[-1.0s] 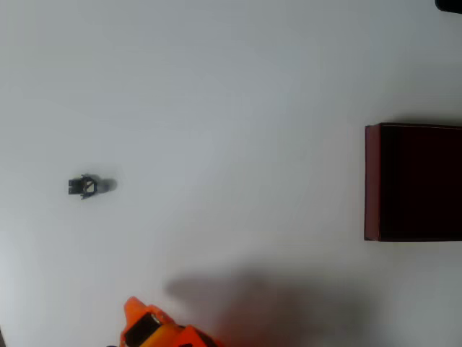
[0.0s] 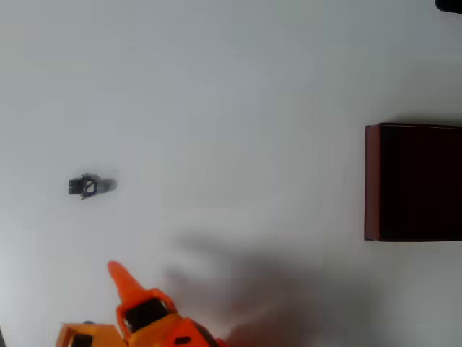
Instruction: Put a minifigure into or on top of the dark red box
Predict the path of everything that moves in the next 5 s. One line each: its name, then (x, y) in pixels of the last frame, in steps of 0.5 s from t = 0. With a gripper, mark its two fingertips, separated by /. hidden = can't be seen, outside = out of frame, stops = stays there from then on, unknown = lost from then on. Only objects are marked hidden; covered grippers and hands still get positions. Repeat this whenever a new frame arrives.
black minifigure: (83, 187) (83, 187) (83, 187) hidden hidden hidden hidden (357, 252) hidden (455, 185) (455, 185)
orange gripper: (111, 262)/(130, 315) (91, 213)/(97, 250) (92, 186)/(91, 218) (94, 169)/(88, 200) (92, 172)/(88, 197) (89, 182)/(87, 194) (124, 176)/(121, 189) (389, 249)/(370, 253) (414, 205)/(402, 212) (271, 232)/(268, 288) (176, 265)/(179, 309)

